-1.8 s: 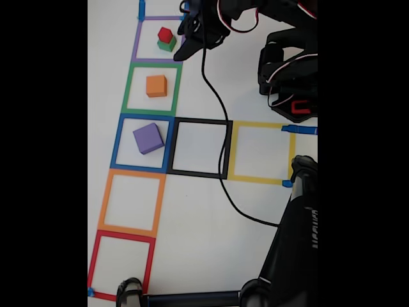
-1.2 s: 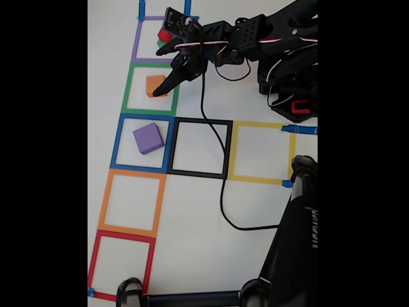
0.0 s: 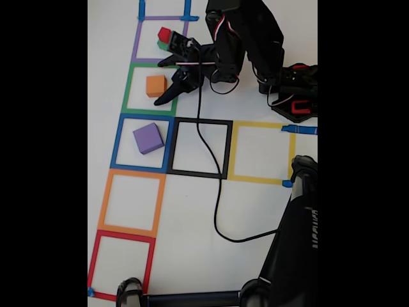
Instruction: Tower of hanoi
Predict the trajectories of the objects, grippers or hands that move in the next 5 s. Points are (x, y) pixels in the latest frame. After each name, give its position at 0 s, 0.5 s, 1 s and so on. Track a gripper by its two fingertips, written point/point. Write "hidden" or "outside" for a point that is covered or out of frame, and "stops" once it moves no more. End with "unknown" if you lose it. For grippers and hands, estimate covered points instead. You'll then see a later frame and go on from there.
orange cube: (157, 86) (157, 86) (156, 86) (156, 85) (154, 84) (150, 69) (163, 43) (172, 44) (168, 63) (158, 91) (148, 119)
black robot gripper: (155, 104)/(158, 65) (153, 108)/(155, 73) (153, 103)/(155, 74) (152, 98)/(156, 74) (151, 96)/(155, 73) (148, 82)/(153, 56) (164, 61)/(163, 26) (175, 63)/(170, 25) (172, 82)/(166, 46) (160, 107)/(155, 76) (149, 132)/(144, 106)

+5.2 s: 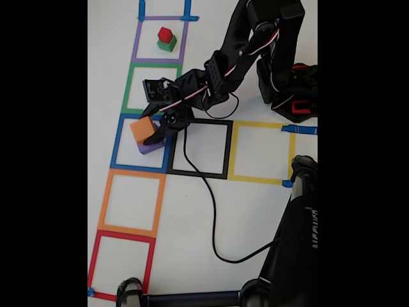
black robot gripper: (144, 143)/(140, 118) (145, 145)/(140, 120) (146, 148)/(139, 122) (141, 141)/(135, 118) (150, 94)/(148, 80) outside outside (170, 10)/(179, 0) (158, 28)/(175, 2) (153, 41)/(170, 11) (155, 48)/(170, 20)

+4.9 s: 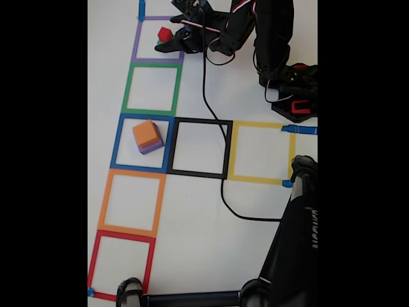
small red cube: (166, 35) (166, 35) (166, 35) (166, 34) (165, 33) (159, 27) (166, 16) (176, 19) (163, 64) (161, 79) (159, 81)
black robot gripper: (155, 49)/(171, 20) (156, 46)/(168, 23) (156, 43)/(166, 25) (159, 41)/(168, 26) (160, 39)/(168, 27) (155, 34)/(162, 19) (164, 26)/(169, 9) (175, 30)/(177, 10) (161, 73)/(163, 54) (159, 88)/(161, 71) (156, 94)/(159, 73)

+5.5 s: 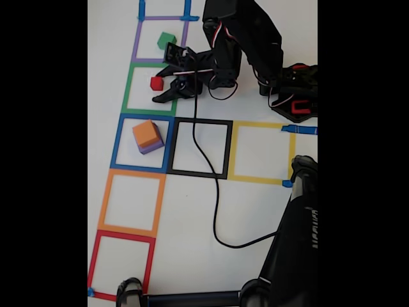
green cube: (167, 42) (167, 42) (167, 42) (167, 42) (167, 42) (167, 42) (167, 42) (167, 42) (167, 42) (167, 42) (161, 34)
black robot gripper: (153, 100)/(157, 75) (164, 70)/(167, 53) (174, 44)/(176, 33) (176, 35)/(180, 21) (179, 27)/(184, 9) (171, 28)/(182, 6) (162, 38)/(177, 14) (159, 50)/(173, 25) (158, 53)/(172, 29) (161, 51)/(173, 31) (156, 43)/(167, 23)

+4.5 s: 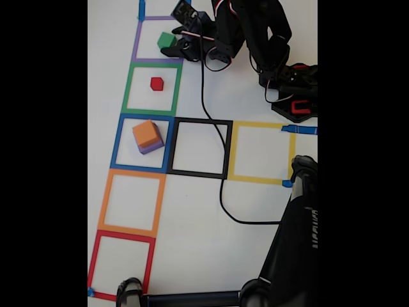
green cube: (167, 42) (161, 34) (155, 26) (165, 23) (174, 38) (149, 77) (139, 112) (142, 124) (142, 126) stops
black robot gripper: (161, 51)/(173, 31) (156, 43)/(167, 23) (152, 35)/(162, 14) (164, 36)/(169, 8) (175, 52)/(173, 22) (151, 90)/(147, 63) (142, 123)/(137, 100) (144, 134)/(139, 113) (144, 135)/(140, 115) stops

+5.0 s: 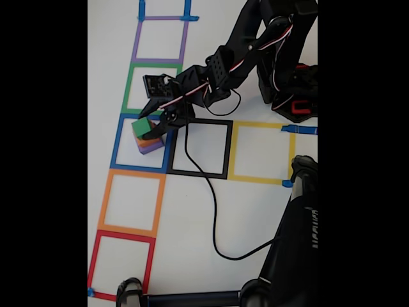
black robot gripper: (143, 138)/(139, 117) (139, 142)/(132, 116) (137, 102)/(135, 93) outside (177, 22)/(180, 6) (160, 70)/(164, 44) (154, 84)/(159, 53) (157, 92)/(162, 61) (159, 97)/(164, 67) (153, 97)/(157, 71) (152, 95)/(155, 74)

